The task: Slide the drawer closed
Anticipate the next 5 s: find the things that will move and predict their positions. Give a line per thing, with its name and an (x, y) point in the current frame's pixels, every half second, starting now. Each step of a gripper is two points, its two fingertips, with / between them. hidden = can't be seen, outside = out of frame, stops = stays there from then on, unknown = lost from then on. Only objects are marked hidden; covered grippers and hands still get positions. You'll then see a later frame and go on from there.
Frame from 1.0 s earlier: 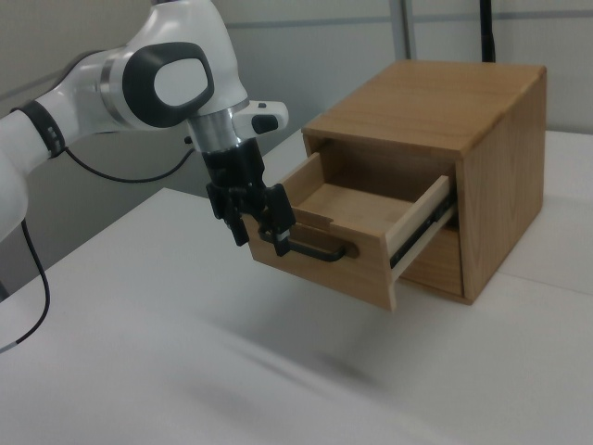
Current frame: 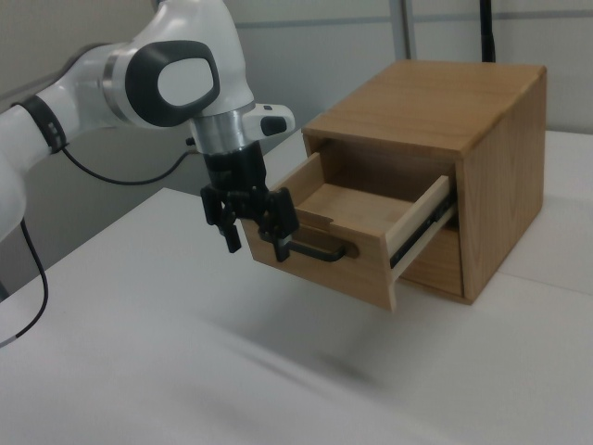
wooden drawer with black handle: (347, 228) (347, 228) (347, 228) (347, 228) (347, 228) (351, 223) (357, 217) (366, 207) (377, 194) (381, 190) (385, 185)
gripper: (284, 258)/(240, 251) (242, 262)/(213, 249) (242, 268)/(229, 246) (252, 272)/(240, 245) (273, 283)/(253, 272) (279, 282)/(276, 281) (296, 264)/(296, 264) (320, 242)/(320, 242) (345, 221)/(345, 221) (355, 201)/(355, 201) (358, 195)/(358, 195)

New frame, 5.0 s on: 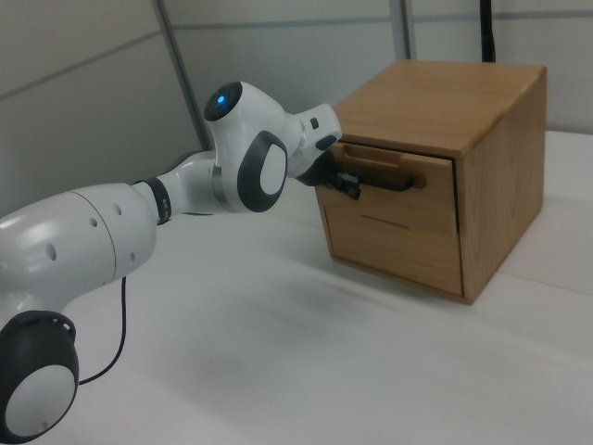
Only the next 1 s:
gripper: (358, 195)/(358, 195) (348, 217)/(347, 217) (294, 242)/(294, 241)

